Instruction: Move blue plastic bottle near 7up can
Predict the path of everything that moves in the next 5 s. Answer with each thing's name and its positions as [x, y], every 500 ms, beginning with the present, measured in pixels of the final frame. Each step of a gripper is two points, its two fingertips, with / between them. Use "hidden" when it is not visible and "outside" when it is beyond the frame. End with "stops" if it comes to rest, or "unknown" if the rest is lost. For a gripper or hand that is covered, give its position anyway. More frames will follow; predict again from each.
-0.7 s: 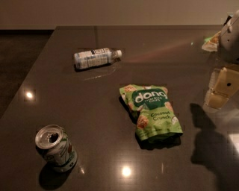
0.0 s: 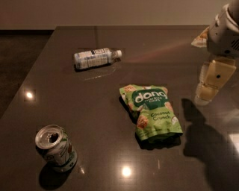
robot gripper: [201, 103]/[193, 44] [173, 86]/[168, 35] [152, 76]/[150, 31] [134, 70]/[135, 31] [121, 70]/[123, 35] [111, 71]/[113, 40] [105, 72]/[106, 43] [101, 72]/[102, 46] [98, 72]/[99, 48] [96, 70]/[97, 50] [96, 68]/[96, 54]

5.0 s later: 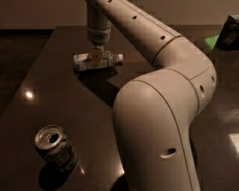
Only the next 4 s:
clear plastic bottle with blue label: [97, 61] [101, 60] [103, 61] [96, 70] [82, 90] [71, 102] [65, 109] [64, 113] [64, 115]
robot gripper: [96, 68]/[96, 54] [101, 66]/[100, 53] [105, 68]/[103, 53] [102, 77]/[97, 61] [93, 96]/[83, 76] [82, 109]/[72, 90] [77, 117]/[66, 100] [75, 123]/[62, 104] [76, 127]/[60, 104]

